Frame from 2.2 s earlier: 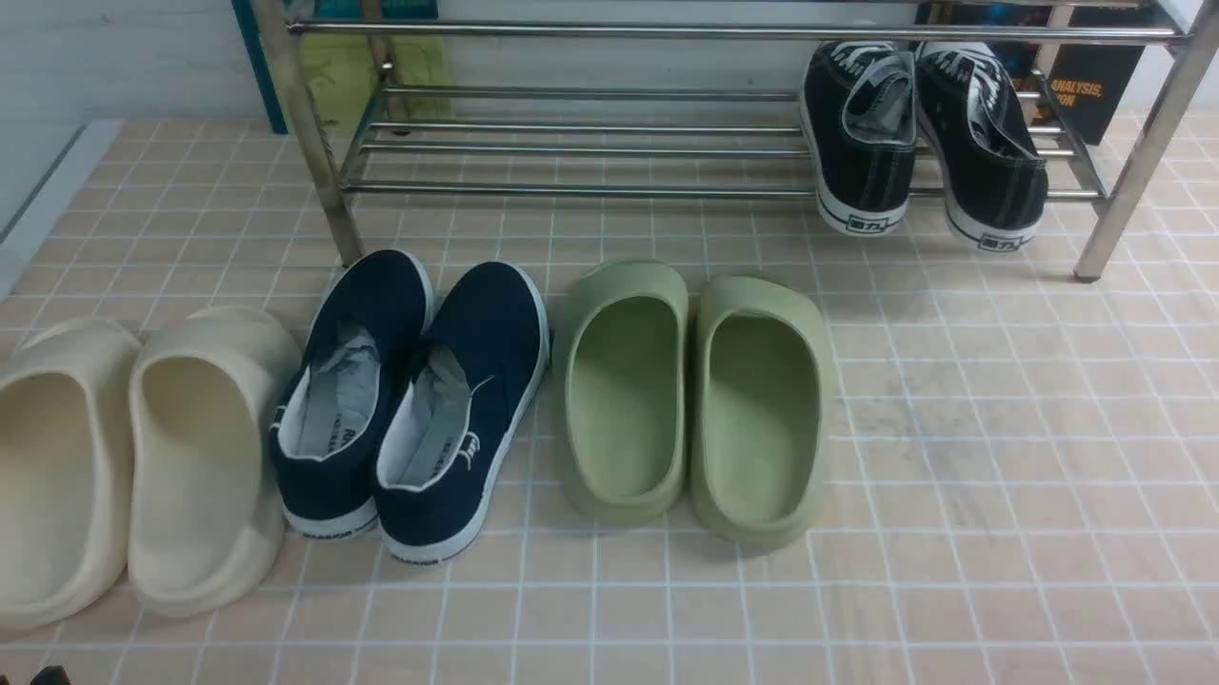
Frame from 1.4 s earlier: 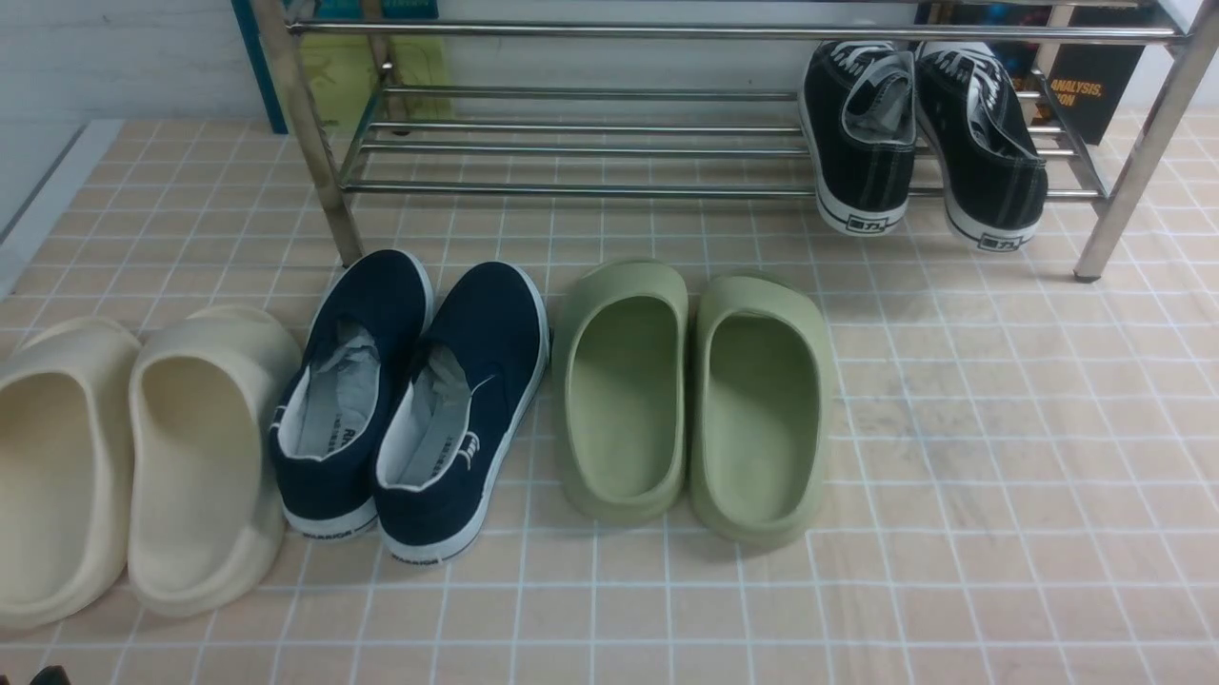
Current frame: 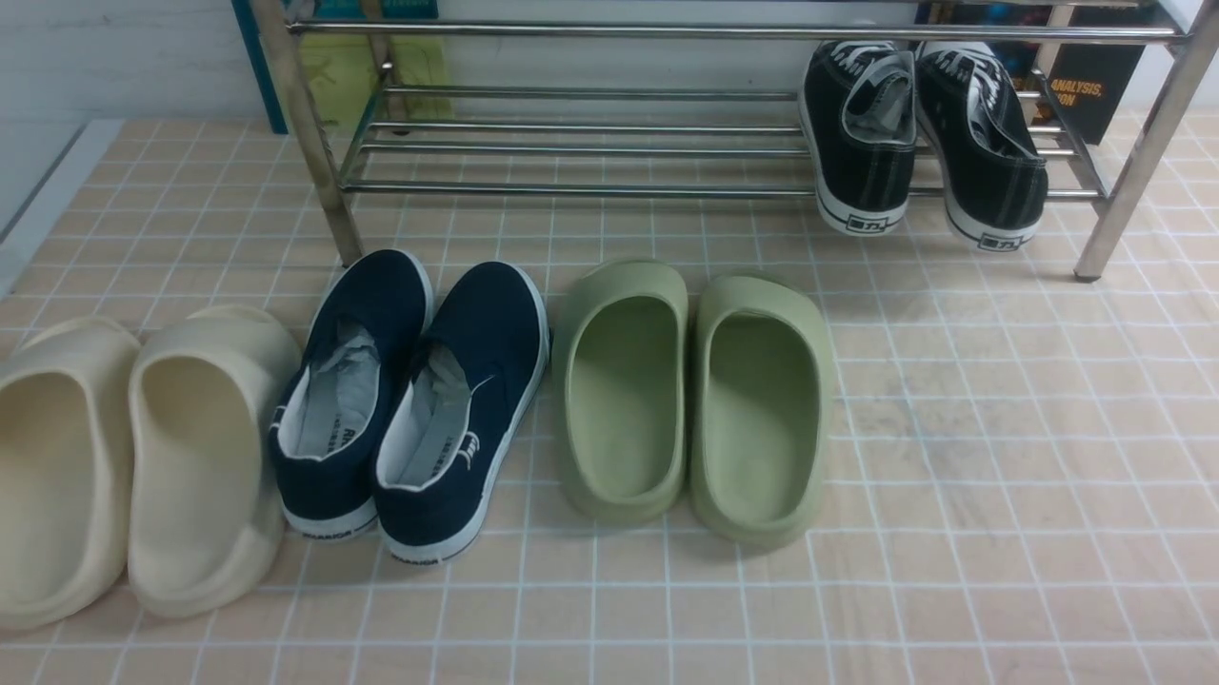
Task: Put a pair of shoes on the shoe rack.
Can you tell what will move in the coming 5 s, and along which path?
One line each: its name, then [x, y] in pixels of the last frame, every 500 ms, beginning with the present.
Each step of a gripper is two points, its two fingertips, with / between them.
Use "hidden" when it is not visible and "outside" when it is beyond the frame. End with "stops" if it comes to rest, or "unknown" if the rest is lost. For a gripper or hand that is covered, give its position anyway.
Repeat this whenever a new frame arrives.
navy canvas shoe: [350, 390] [350, 390] [350, 390] [350, 390] [345, 384] [338, 348] [367, 231] [411, 170] [443, 129] [456, 120] [457, 133]
robot's left gripper: outside outside [108, 394]/[108, 394] [323, 372]/[330, 372] [298, 411]/[347, 411] [299, 308]/[306, 307] [337, 219]/[344, 217] [401, 142]/[408, 140] [436, 122]/[441, 120] [435, 119]/[467, 106] [410, 88]/[440, 85]

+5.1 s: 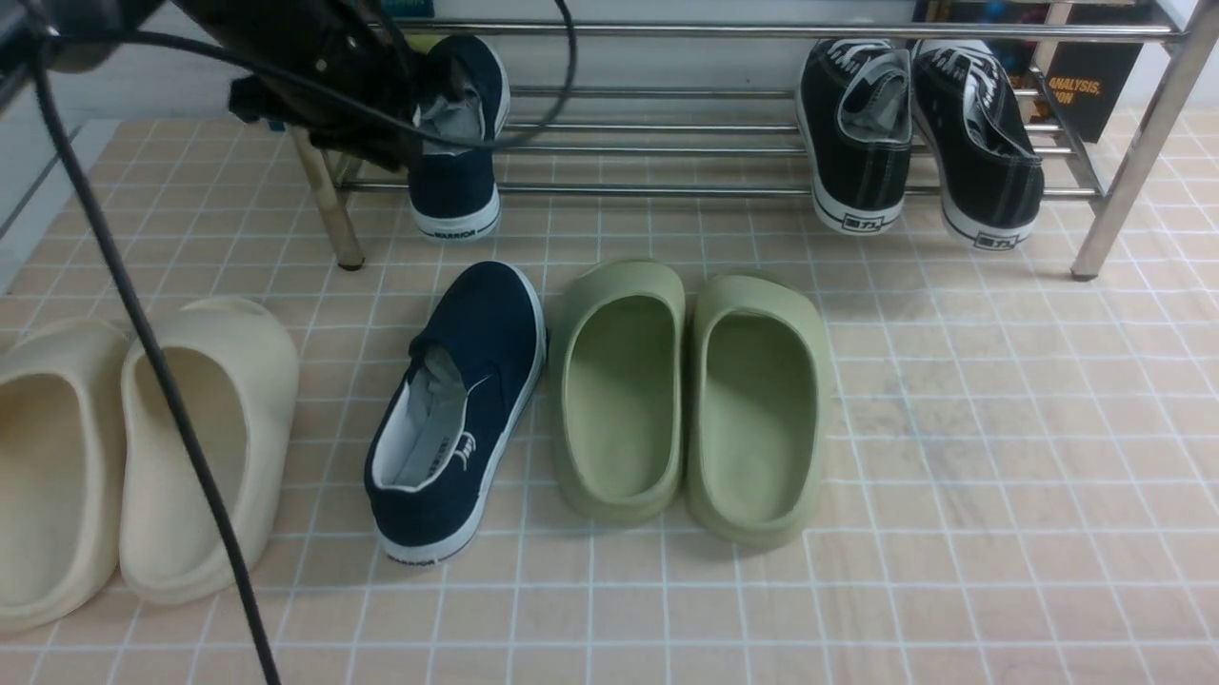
navy canvas shoe: [459, 413] [459, 413] [459, 413] [459, 413] [459, 413] [451, 395] [475, 304] [545, 169] [565, 125] [570, 120] [560, 137]
robot's left gripper: [450, 136]/[466, 135] [516, 174]/[517, 174] [469, 134]/[470, 134] [428, 343]/[431, 344] [417, 355]/[448, 360] [425, 407]/[432, 408] [479, 313]/[484, 314] [552, 148]/[557, 147] [583, 112]/[587, 112] [574, 109]/[581, 109] [552, 103]/[595, 97]

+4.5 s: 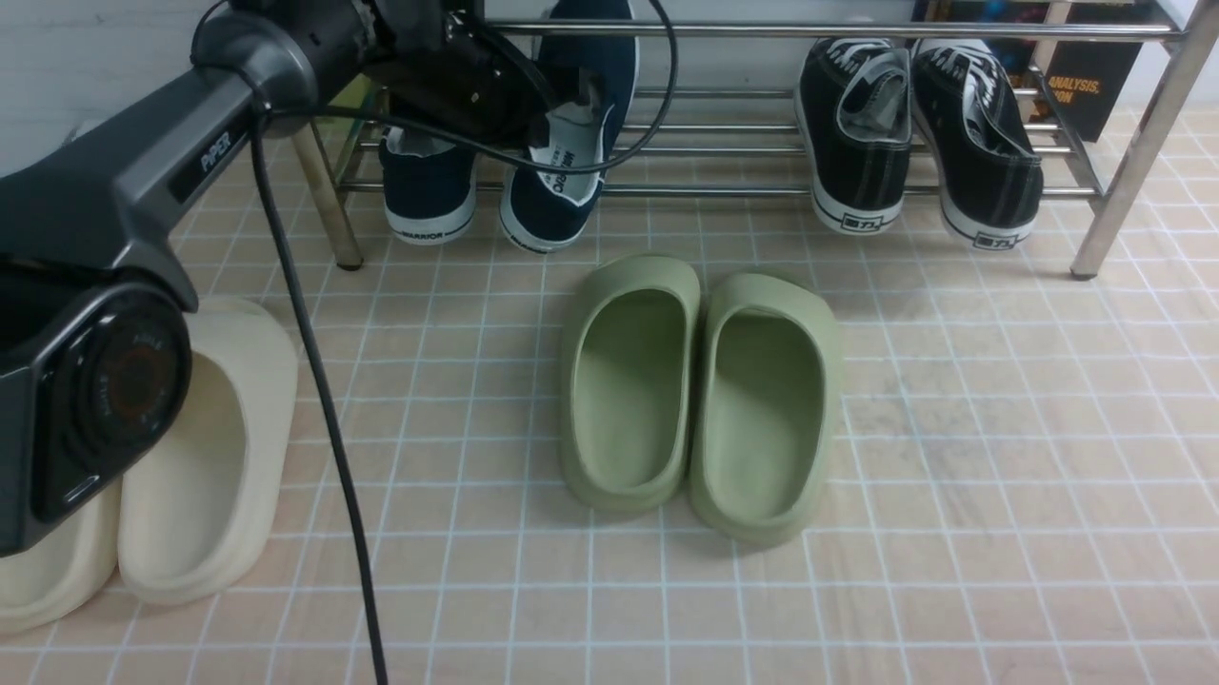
robot's left gripper: [574, 109]/[581, 109] [552, 103]/[595, 97] [581, 62]/[582, 62] [555, 132]/[555, 132] [541, 40]/[543, 40] [564, 245]/[567, 245] [564, 174]/[569, 174] [554, 157]/[559, 158] [528, 136]/[533, 138] [480, 163]/[487, 165] [487, 203]/[495, 204]

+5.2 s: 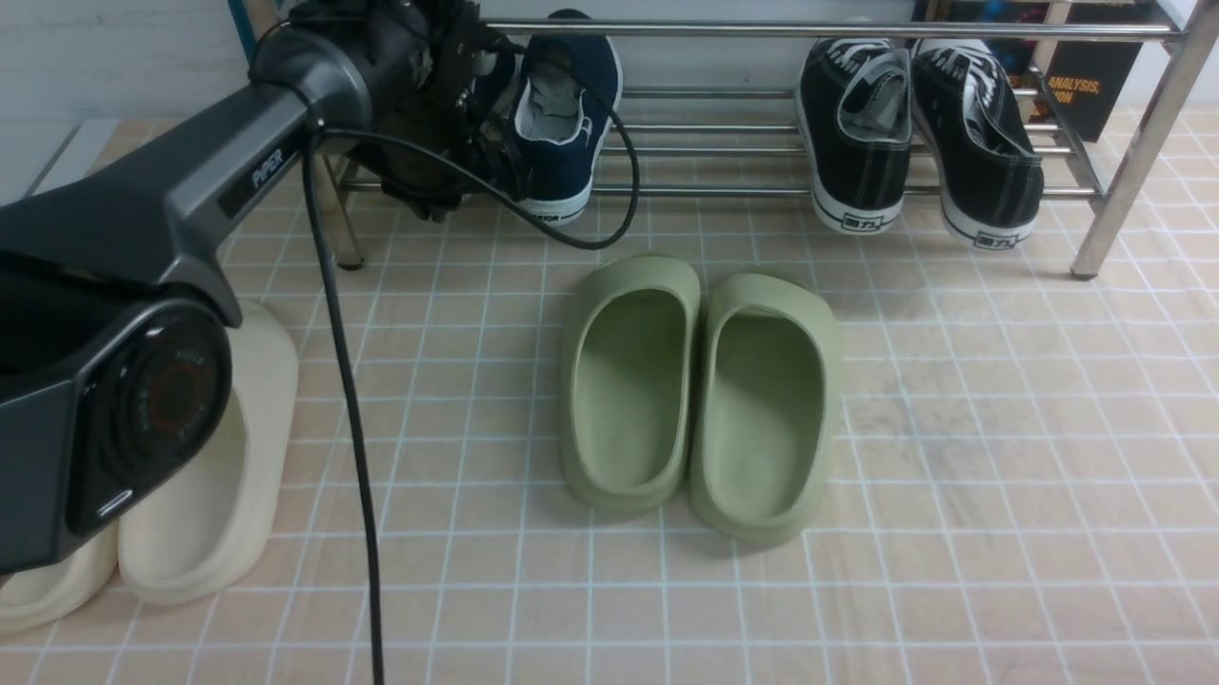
robot's left gripper: [480, 184]/[488, 186] [518, 187]/[526, 188] [555, 168]/[563, 169] [548, 156]/[558, 157] outside outside outside outside outside outside [19, 642]/[28, 640]

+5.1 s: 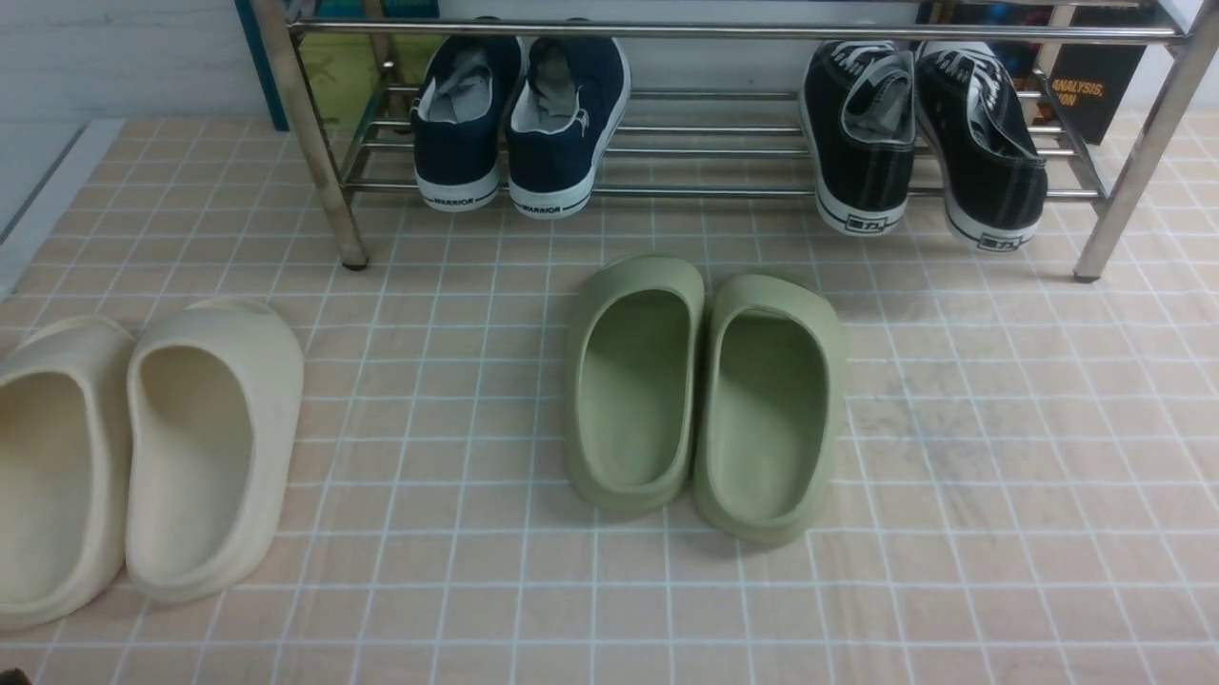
robot's left gripper: [43, 664]/[51, 662] [88, 658]/[96, 654] [123, 662]/[134, 661] [87, 659]/[101, 659] [84, 659]/[101, 659] [87, 659]/[105, 659] [87, 659]/[105, 659] [104, 660]/[104, 660] [124, 662]/[125, 662] stops

